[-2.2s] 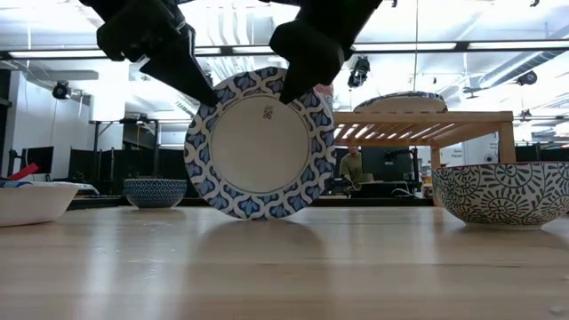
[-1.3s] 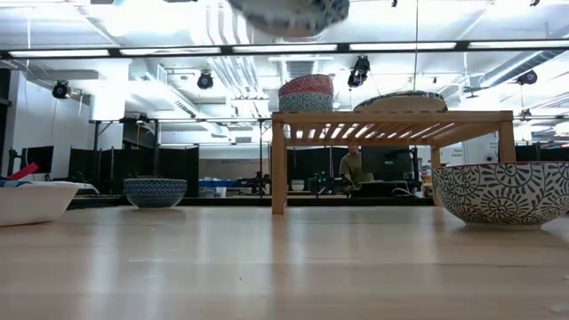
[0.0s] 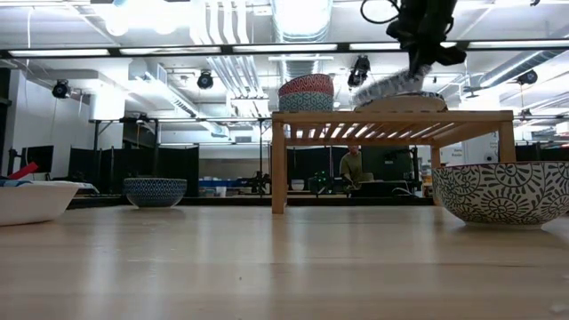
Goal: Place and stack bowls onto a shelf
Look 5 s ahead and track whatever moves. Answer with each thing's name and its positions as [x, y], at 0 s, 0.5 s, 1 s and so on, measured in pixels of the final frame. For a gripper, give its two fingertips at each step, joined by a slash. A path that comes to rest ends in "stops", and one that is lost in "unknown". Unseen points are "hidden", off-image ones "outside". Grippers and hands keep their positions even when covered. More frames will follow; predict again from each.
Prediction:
blue patterned paper plate: [392, 86] [400, 100] stops
dark blue patterned bowl: [155, 193] [155, 193] [155, 193] [155, 193] [155, 193] [155, 193] [151, 189] [178, 148] [227, 98] [276, 73] [296, 76]
robot's left gripper: outside outside [192, 20]/[196, 19] [189, 111]/[194, 111] [158, 168]/[164, 170] [161, 175]/[167, 179] [159, 192]/[160, 193] [169, 158]/[169, 158] [235, 81]/[235, 81] [283, 61]/[283, 61] [296, 69]/[296, 68]
robot's right gripper: [413, 76]/[415, 77] [412, 74]/[423, 79] [402, 35]/[410, 43] outside/[402, 10] [404, 12]/[402, 27] [402, 19]/[400, 34] [398, 11]/[394, 27] outside/[394, 10] stops

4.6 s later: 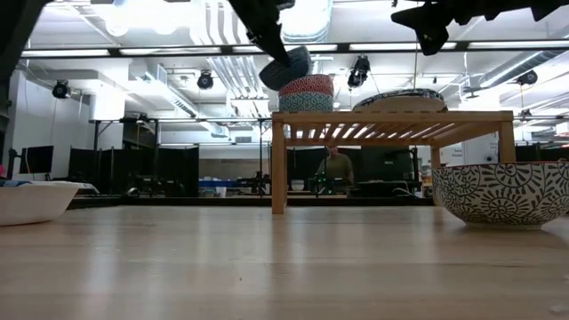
dark blue patterned bowl: [285, 68] [299, 78] [300, 80] [300, 80] [300, 80] [300, 80] [300, 82] stops
robot's left gripper: [286, 65]/[286, 65] [297, 70]/[297, 70] [297, 69]/[298, 68] [284, 36]/[284, 29] [257, 20]/[256, 14] [228, 15]/[228, 8] [223, 19]/[222, 12] [225, 23]/[224, 17] [230, 38]/[230, 32] [162, 123]/[163, 116] [60, 159]/[57, 157]
robot's right gripper: outside/[395, 9] outside/[395, 10] outside/[395, 10] [390, 12]/[386, 27] [336, 21]/[336, 21] [303, 47]/[303, 47] [302, 57]/[302, 57] [304, 61]/[304, 61] [319, 18]/[319, 18] outside outside

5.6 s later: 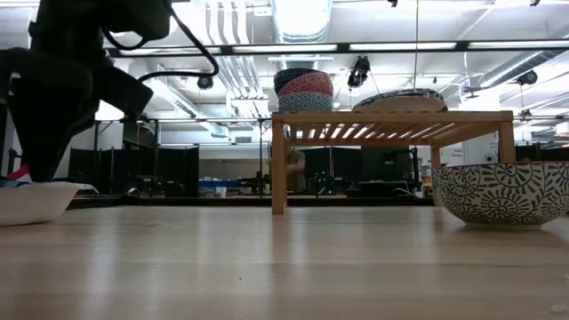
white paper plate with blue rim: [11, 202] [7, 189] [3, 188] [22, 164] [143, 76] [303, 10] [358, 34] [385, 61] [393, 87] [397, 99] [397, 99]
robot's left gripper: [43, 181]/[40, 181] [18, 196]/[12, 202] [21, 194]/[10, 207] [25, 188]/[23, 189] outside outside [366, 7]/[366, 7] [389, 41]/[389, 41] [384, 70]/[385, 72] [376, 60]/[378, 66] outside

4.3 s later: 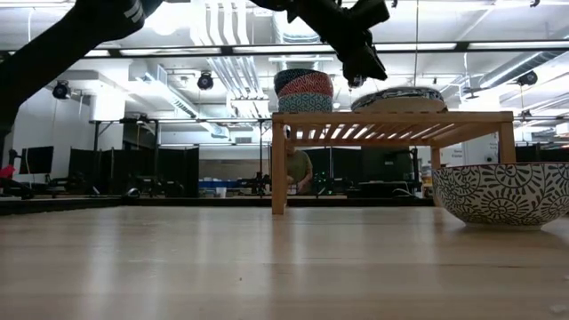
black and white swirl bowl: [506, 194] [506, 194] [506, 194] [506, 194] [506, 194] [506, 194] [506, 194] [505, 193] [484, 182] [380, 99] [301, 25]
robot's left gripper: [382, 67]/[384, 73] [368, 31]/[370, 32] outside outside outside [220, 40]/[219, 39] [220, 41]/[219, 40] [219, 43]/[219, 42] [221, 38]/[221, 38] [225, 29]/[225, 28] [225, 29]/[225, 28]
robot's right gripper: outside outside outside outside outside [456, 24]/[456, 24] [463, 65]/[472, 78] [468, 160]/[474, 159] [471, 180]/[471, 179] [371, 85]/[371, 86] outside

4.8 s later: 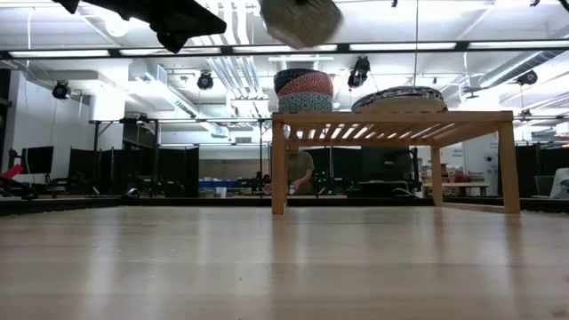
black and white swirl bowl: [300, 18] [302, 35] [303, 52] [305, 57] [303, 69] stops
robot's left gripper: [225, 29]/[225, 28] [225, 29]/[224, 28] [224, 30]/[224, 29] [224, 30]/[224, 30] [224, 30]/[224, 30] [222, 37]/[222, 36] [186, 38]/[185, 37] [163, 46]/[163, 45] [144, 55]/[144, 54] [148, 82]/[148, 81] [150, 88]/[150, 87]
robot's right gripper: [308, 7]/[308, 8] [308, 22]/[308, 22] [313, 50]/[313, 50] [315, 55]/[315, 55] [317, 65]/[316, 65] [328, 48]/[327, 50] [348, 23]/[345, 29] [391, 38]/[387, 42] outside/[445, 5] [451, 36]/[447, 40] [452, 57]/[448, 61]

